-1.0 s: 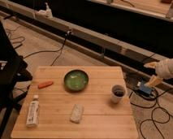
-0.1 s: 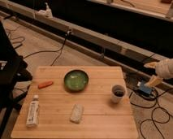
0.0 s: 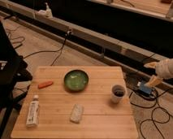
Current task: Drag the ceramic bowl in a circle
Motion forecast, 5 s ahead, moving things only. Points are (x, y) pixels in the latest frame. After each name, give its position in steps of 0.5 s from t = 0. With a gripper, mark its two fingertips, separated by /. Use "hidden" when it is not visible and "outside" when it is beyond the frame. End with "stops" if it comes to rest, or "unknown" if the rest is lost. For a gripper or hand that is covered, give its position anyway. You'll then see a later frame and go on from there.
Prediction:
robot's right gripper: (146, 86)/(146, 68) (146, 86)/(146, 68) (138, 83)/(137, 65) (119, 80)/(116, 62) (107, 82)/(103, 64) (107, 83)/(103, 65) (96, 87)/(90, 71) (87, 92)/(81, 77) (84, 93)/(79, 78) (85, 93)/(81, 79) (81, 94)/(77, 81)

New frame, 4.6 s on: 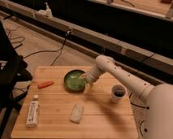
green ceramic bowl: (76, 81) (76, 81) (77, 80) (81, 81) (85, 80) (82, 79) (73, 81) (79, 82) (89, 82) (83, 76) (71, 80)
robot's right gripper: (85, 93)/(80, 80) (80, 94)/(76, 83) (80, 91)/(79, 89) (85, 90)/(85, 89) (91, 90)/(91, 89) (84, 84)/(84, 83) (74, 87)/(74, 86) (84, 96)/(84, 95) (93, 92)/(93, 91) (83, 83)/(83, 82) (75, 88)/(75, 87)

